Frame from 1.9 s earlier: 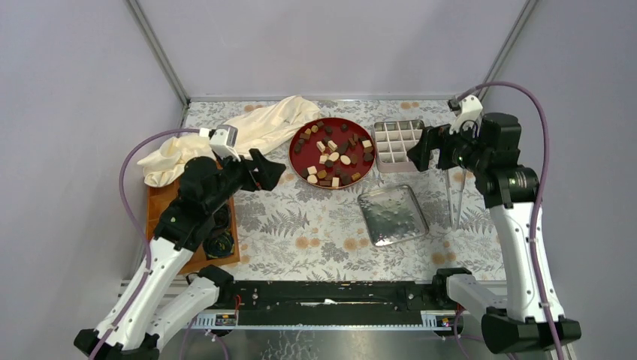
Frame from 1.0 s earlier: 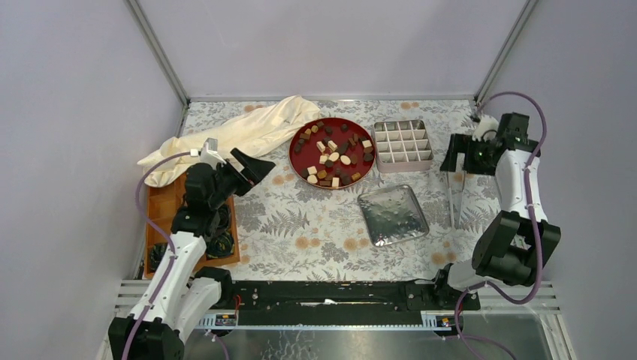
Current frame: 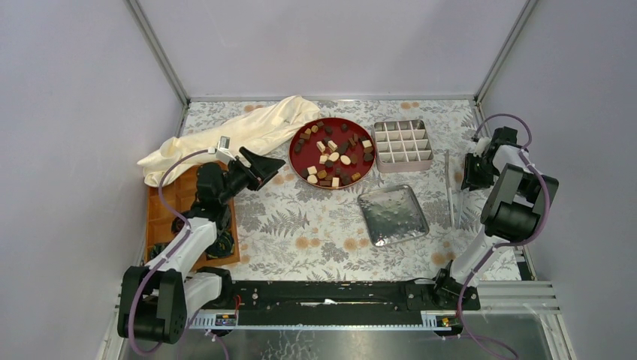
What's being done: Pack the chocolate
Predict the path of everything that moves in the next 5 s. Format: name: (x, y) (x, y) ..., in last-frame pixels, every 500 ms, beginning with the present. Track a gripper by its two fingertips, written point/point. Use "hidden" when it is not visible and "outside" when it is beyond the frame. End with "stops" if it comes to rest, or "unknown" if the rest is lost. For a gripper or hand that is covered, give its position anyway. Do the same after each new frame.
metal tongs with white handle: (454, 190) (456, 190) (432, 151) (411, 161) (396, 169) (394, 170) (395, 168) (395, 168) (395, 169) (380, 162) (379, 152)
robot's left gripper: (277, 169)/(283, 159) (302, 172)/(308, 166) (354, 168)/(354, 180) (390, 168)/(392, 184) (405, 164)/(407, 171) (403, 177)/(403, 177) (375, 152)/(380, 161) (399, 151)/(399, 151) (400, 156)/(400, 156) (375, 143)/(375, 143) (382, 137)/(382, 137)
robot's right gripper: (463, 188)/(469, 189) (465, 190)/(465, 190) (431, 148)/(431, 148) (394, 160)/(394, 160) (392, 168)/(392, 168) (389, 167)/(389, 167) (390, 166)/(390, 166) (389, 167)/(389, 167) (389, 166)/(389, 166) (395, 169)/(398, 157) (376, 181)/(380, 171)

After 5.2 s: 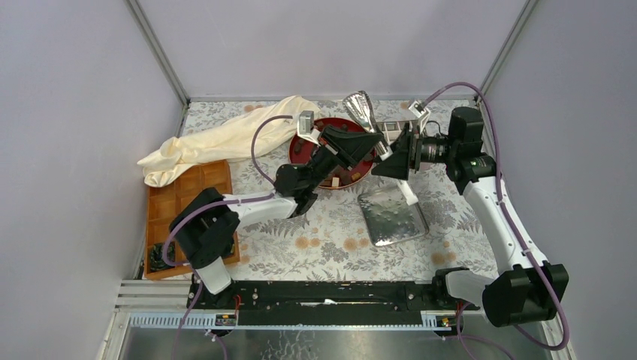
metal tongs with white handle: (382, 148) (375, 140) (371, 135) (371, 136) (372, 132) (379, 131) (386, 154) (380, 162) (376, 161) (372, 154) (369, 137)
robot's left gripper: (377, 127)/(377, 127) (362, 113)/(362, 113) (361, 113)/(361, 113) (361, 113)/(361, 113) (345, 120)/(342, 124) (283, 133)/(290, 135) (273, 156)/(292, 148) (273, 157)/(290, 148) (276, 162)/(291, 152) (283, 163)/(293, 155) (307, 159)/(311, 159)
robot's right gripper: (372, 170)/(374, 159) (373, 153)/(370, 147) (371, 148)/(369, 144) (370, 149)/(369, 145) (371, 142)/(370, 140) (376, 131)/(383, 126) (377, 162)/(385, 156) (373, 172)/(380, 167) (372, 170)/(379, 165) (370, 161)/(376, 156) (368, 143)/(372, 141)

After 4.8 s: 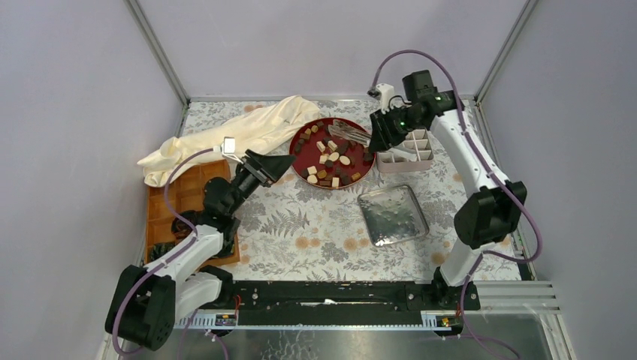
metal tongs with white handle: (372, 142) (362, 127) (362, 116) (362, 116) (361, 119) (357, 119) (349, 124) (343, 125) (348, 120) stops
robot's left gripper: (290, 159)/(296, 154) (338, 128)/(341, 134) (351, 103)/(353, 113) (354, 95)/(353, 100) (353, 100)/(353, 101) (347, 101)/(347, 101) (341, 103)/(340, 104) (335, 106)/(335, 107) (345, 102)/(345, 103) stops
robot's right gripper: (369, 150)/(375, 146) (360, 135)/(360, 135) (363, 124)/(361, 126) (362, 127)/(360, 129) (363, 130)/(359, 132) (366, 125)/(358, 124) (386, 97)/(378, 88) (402, 38)/(418, 13) (371, 130)/(376, 119) (354, 139)/(355, 131) (349, 136)/(350, 132)

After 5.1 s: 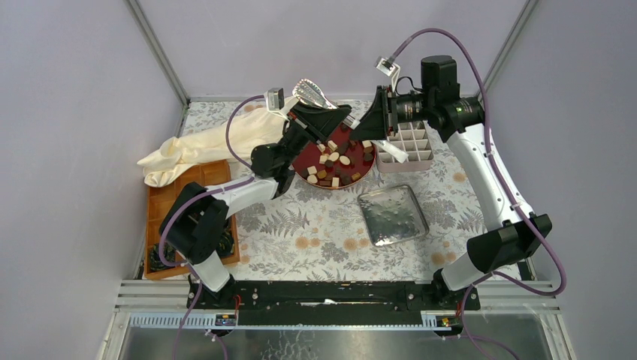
metal tongs with white handle: (350, 121) (350, 121) (354, 120) (360, 120) (371, 129) (381, 151) (387, 167) (389, 168) (389, 166) (393, 158) (400, 146)
brown chocolate piece: (354, 159) (354, 159) (354, 159) (354, 159) (354, 159) hidden (354, 159) (354, 159) (354, 158) (358, 148) (363, 132)
robot's left gripper: (344, 101)/(344, 102) (344, 101)/(343, 102) (336, 112)/(333, 118) (317, 134)/(317, 140) (300, 139)/(307, 145) (283, 142)/(300, 138) (275, 161)/(290, 151) (278, 165)/(291, 155) (281, 167)/(294, 155) (282, 166)/(295, 155) (275, 156)/(292, 151)
robot's right gripper: (349, 137)/(349, 133) (348, 135)/(349, 134) (349, 134)/(349, 133) (357, 131)/(357, 130) (364, 133)/(365, 131) (375, 148)/(380, 144) (385, 177)/(391, 171) (386, 178)/(392, 173) (383, 175)/(388, 170) (382, 172)/(387, 169) (386, 161)/(391, 157)

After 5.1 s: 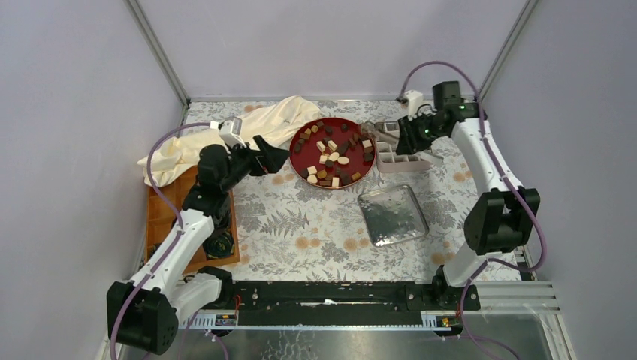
metal tongs with white handle: (401, 143) (415, 134) (414, 136) (412, 138) (409, 138) (405, 138) (399, 137) (393, 142) (388, 153) (383, 163) (379, 167)
brown chocolate piece: (364, 129) (381, 116) (383, 119) (382, 123) (380, 125) (379, 126) (379, 126) hidden hidden hidden hidden
robot's left gripper: (269, 152)/(288, 150) (265, 162)/(287, 165) (258, 171)/(281, 177) stops
robot's right gripper: (397, 152)/(402, 149) (411, 142)/(417, 139) (411, 144)/(417, 142) (409, 146)/(415, 144) (405, 146)/(411, 143) (405, 146)/(412, 143) (404, 143)/(410, 139) (375, 163)/(379, 158) (379, 171)/(383, 165) (380, 174)/(385, 168) (378, 177)/(383, 171)

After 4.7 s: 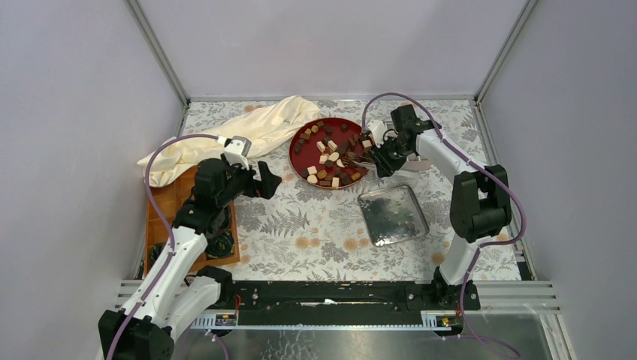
metal tongs with white handle: (380, 167) (378, 168) (377, 166) (391, 156) (418, 141) (421, 143) (421, 144) (421, 144) (408, 148) (392, 152) (376, 158)
robot's right gripper: (379, 175)/(384, 169) (376, 177)/(381, 171) (376, 175)/(381, 170) (384, 165)/(389, 161) (415, 150)/(422, 147) (417, 150)/(424, 147) (415, 153)/(422, 150) (413, 154)/(423, 151) (415, 150)/(424, 146) (402, 147)/(410, 143) (375, 166)/(380, 159)

